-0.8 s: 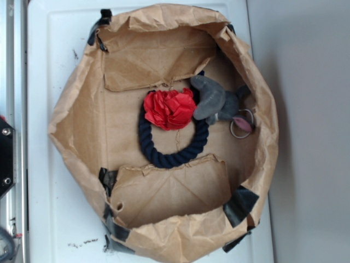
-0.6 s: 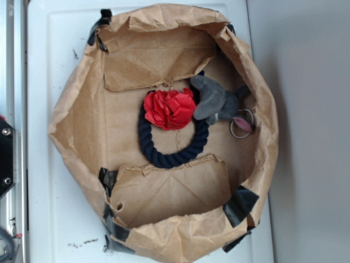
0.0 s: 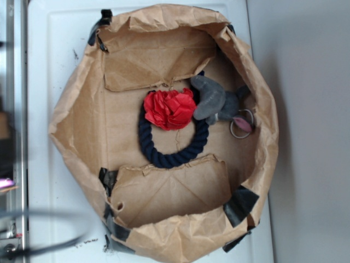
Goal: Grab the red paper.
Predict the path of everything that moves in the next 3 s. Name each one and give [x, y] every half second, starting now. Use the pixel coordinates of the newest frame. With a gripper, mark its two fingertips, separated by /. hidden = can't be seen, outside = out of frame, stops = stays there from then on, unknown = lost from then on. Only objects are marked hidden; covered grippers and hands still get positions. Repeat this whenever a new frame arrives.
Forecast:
crumpled red paper: [170, 109] hidden hidden [168, 109] [161, 109] [153, 110] [145, 110]
gray plush keychain: [220, 102] hidden hidden [220, 103] [222, 103] [224, 104] [226, 105]
black robot gripper: outside [136, 90]/[195, 107] [146, 91]/[198, 108] [153, 92]/[199, 110] [147, 95]/[186, 111] [141, 99]/[174, 112] [135, 103]/[161, 113]

